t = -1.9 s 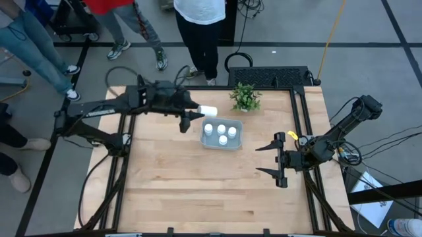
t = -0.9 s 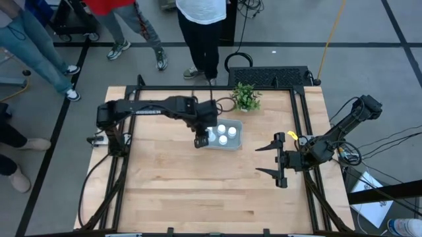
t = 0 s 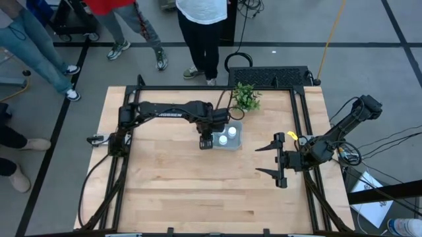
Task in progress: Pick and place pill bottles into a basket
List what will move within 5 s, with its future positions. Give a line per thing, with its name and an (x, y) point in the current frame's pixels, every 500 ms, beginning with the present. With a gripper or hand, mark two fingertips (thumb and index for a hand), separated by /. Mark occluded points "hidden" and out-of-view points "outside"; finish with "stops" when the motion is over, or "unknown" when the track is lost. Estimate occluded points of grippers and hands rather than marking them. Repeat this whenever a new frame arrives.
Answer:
robot's left gripper: (208, 132)/(208, 139) (208, 132)/(208, 139) (210, 133)/(210, 139) (209, 134)/(209, 141) (208, 135)/(208, 143) (207, 131)/(208, 142) (216, 126)/(216, 138) (212, 142)/(205, 157) (196, 143)/(194, 157) (186, 156)/(182, 169) (177, 157)/(173, 169)
robot's right gripper: (256, 168)/(255, 151) (256, 168)/(255, 151) (256, 168)/(255, 151) (256, 168)/(255, 151) (256, 168)/(255, 151) (256, 168)/(255, 151) (255, 168)/(255, 151) (255, 168)/(255, 151) (248, 160)/(250, 145) (249, 160)/(250, 146) (253, 157)/(254, 145)

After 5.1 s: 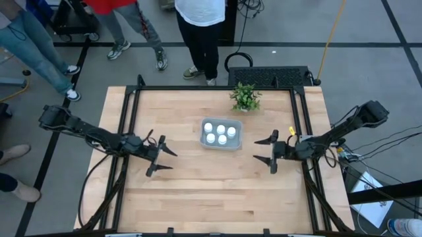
human hand: outside outside outside outside outside outside outside outside outside (194, 7)/(196, 10) (173, 9)/(174, 16)
robot's left gripper: (177, 157)/(173, 169) (175, 147)/(171, 159) (169, 146)/(164, 158) (165, 146)/(159, 159) (167, 143)/(162, 156) (170, 138)/(168, 150) stops
robot's right gripper: (254, 156)/(255, 143) (257, 150)/(258, 137) (263, 148)/(264, 135) (265, 149)/(266, 136) stops

